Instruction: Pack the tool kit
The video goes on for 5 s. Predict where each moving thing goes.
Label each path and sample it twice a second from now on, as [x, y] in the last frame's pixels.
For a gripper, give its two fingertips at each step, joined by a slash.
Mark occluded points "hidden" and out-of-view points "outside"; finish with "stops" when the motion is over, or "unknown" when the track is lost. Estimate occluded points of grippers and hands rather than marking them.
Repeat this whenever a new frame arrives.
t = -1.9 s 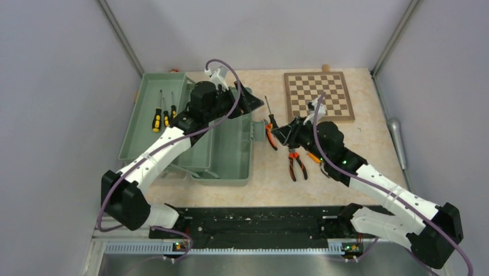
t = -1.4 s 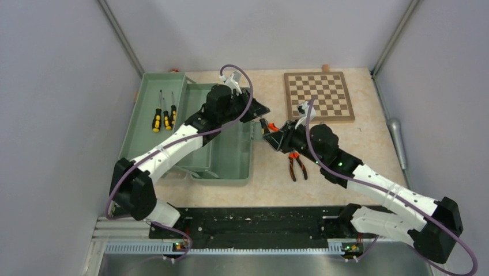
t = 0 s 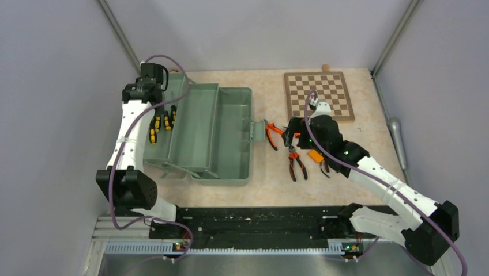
black and yellow screwdriver: [153, 127] hidden hidden hidden hidden hidden hidden [140, 126] stops
orange tape measure: [316, 156] [316, 156] [316, 156] [316, 156] [316, 156] hidden hidden [277, 130] [272, 131] [254, 119] [216, 111]
robot's left gripper: [150, 116]/[150, 116] [144, 118]/[148, 118] [143, 99]/[164, 96] [162, 93]/[182, 90] [174, 94]/[193, 93] [199, 93]/[215, 92] [240, 103]/[254, 104] [263, 119]/[275, 120] [271, 129]/[280, 130] [266, 123]/[270, 124] [201, 100]/[206, 101]
robot's right gripper: [284, 134]/[306, 134] [295, 137]/[317, 141] [306, 150]/[327, 158] [306, 152]/[324, 162] [309, 150]/[324, 159] [312, 143]/[324, 148] [291, 129]/[303, 126] [271, 136]/[281, 127] [269, 136]/[279, 125] [265, 136]/[281, 121] [282, 125]/[304, 120]

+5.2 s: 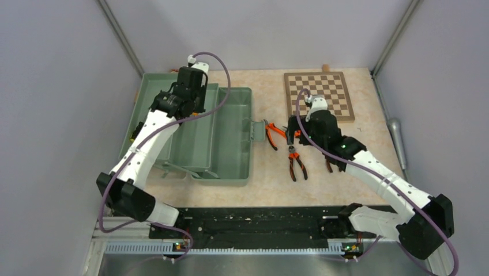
black and orange cutting pliers: [296, 163] [296, 163] [296, 163] [296, 163] [295, 162] [293, 150] [284, 131] [246, 128] [229, 137] [222, 145] [224, 148]
robot's left gripper: [194, 103]/[199, 104] [195, 110]/[200, 111] [187, 105]/[206, 109] [181, 101]/[202, 101] [184, 102]/[204, 102] [184, 101]/[204, 101] [184, 102]/[204, 102] [161, 106]/[182, 104] [157, 113]/[179, 110] stops
robot's right gripper: [287, 132]/[309, 130] [295, 151]/[315, 152] [293, 158]/[313, 159] [295, 161]/[309, 161] [298, 163]/[304, 163] [303, 161]/[303, 161] [289, 128]/[289, 128] [252, 126]/[252, 126] [231, 136]/[231, 136] [226, 147]/[227, 147] [221, 143]/[229, 142]

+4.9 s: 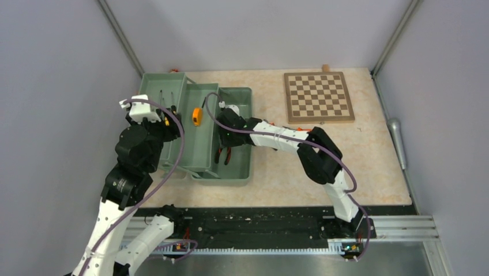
orange-handled combination pliers: [276, 133] [276, 133] [276, 133] [276, 133] [276, 135] [283, 144] [283, 124] [251, 110] [233, 118] [229, 124] [229, 125]
robot's left gripper: [158, 116]/[180, 113] [168, 114]/[188, 112] [179, 113]/[199, 112] [178, 112]/[198, 111] [178, 113]/[198, 111] [179, 112]/[199, 111] [181, 111]/[200, 110] [176, 111]/[196, 110] [172, 111]/[191, 110] stops
robot's right gripper: [221, 145]/[228, 144] [245, 119]/[258, 117] [282, 131]/[294, 130] [278, 137]/[287, 135] [280, 135]/[281, 135] [291, 151]/[292, 151] [294, 126]/[295, 126] [258, 114]/[259, 114] [238, 123]/[238, 123] [231, 131]/[232, 131] [234, 130]/[236, 130]

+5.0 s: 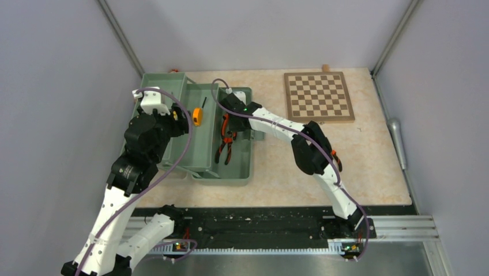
orange needle-nose pliers: hidden hidden [306, 135] [306, 135] [306, 135] [305, 136] [299, 138] [290, 125] [274, 108] [233, 130] [230, 141]
robot's right gripper: [234, 130]/[236, 130] [227, 125]/[234, 125] [243, 106]/[257, 103] [298, 120]/[313, 114] [297, 140]/[309, 135] [297, 144]/[307, 140] [296, 148]/[297, 147] [297, 132]/[297, 132] [275, 114]/[275, 114] [232, 138]/[232, 138] [223, 148]/[223, 148]

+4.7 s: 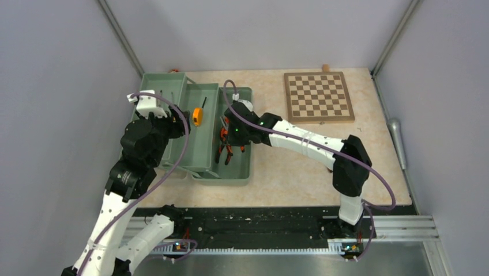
orange needle-nose pliers: [231, 135] [229, 146] [232, 149] stops
black and orange long-nose pliers: [332, 156] hidden hidden [332, 156] [332, 156] [332, 156] [332, 156] [330, 155] [320, 145] [302, 123] [249, 110]
robot's right gripper: [227, 143]/[227, 144] [225, 152]/[226, 152] [217, 152]/[230, 151] [231, 130]/[246, 128] [293, 129]/[307, 132] [333, 152]/[345, 159] [334, 159]/[345, 165] [330, 162]/[337, 166] [326, 161]/[327, 161] [308, 133]/[309, 133] [255, 118]/[256, 118]

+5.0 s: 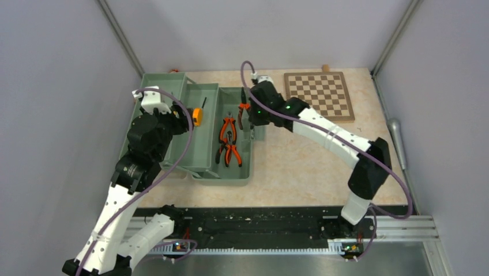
black and yellow screwdriver: hidden hidden hidden hidden [140, 126] [140, 126] [140, 126] hidden hidden hidden [164, 133]
black and orange cutting pliers: [224, 148] [224, 148] [224, 148] [224, 148] [224, 148] [224, 148] [224, 148] [224, 148] [224, 148] [224, 147] [240, 142]
orange-handled combination pliers: [228, 128] [228, 128] [228, 128] [228, 128] [228, 128] [228, 128] [228, 128] [228, 128] [228, 128] [229, 128] [240, 122]
orange needle-nose pliers: [232, 150] [232, 150] [232, 150] [232, 150] [232, 150] [232, 150] [232, 150] [232, 150] [232, 150] [233, 149] [247, 141]
black and orange long-nose pliers: [245, 109] [227, 123] [224, 127] [223, 130] [223, 131] [223, 131] [223, 131] [223, 131] [223, 131] [224, 131] [236, 126]
green cantilever toolbox: [191, 130] [191, 130] [191, 130] [191, 130] [191, 130] [191, 130] [191, 130] [191, 130] [191, 130] [193, 129] [209, 127]
robot's left gripper: [172, 110]/[191, 108] [168, 111]/[187, 108] [167, 111]/[186, 109] [174, 112]/[193, 110] [201, 113]/[218, 112] [203, 113]/[218, 109] [193, 112]/[209, 108] [164, 85]/[184, 79] [142, 93]/[162, 84] [146, 96]/[167, 88] [149, 96]/[170, 88]
robot's right gripper: [251, 119]/[252, 119] [233, 130]/[234, 130] [229, 132]/[233, 132] [226, 127]/[239, 125] [259, 113]/[278, 114] [277, 122]/[296, 125] [278, 122]/[297, 124] [263, 121]/[279, 122] [247, 144]/[258, 143] [251, 151]/[252, 151] [270, 136]/[271, 136]

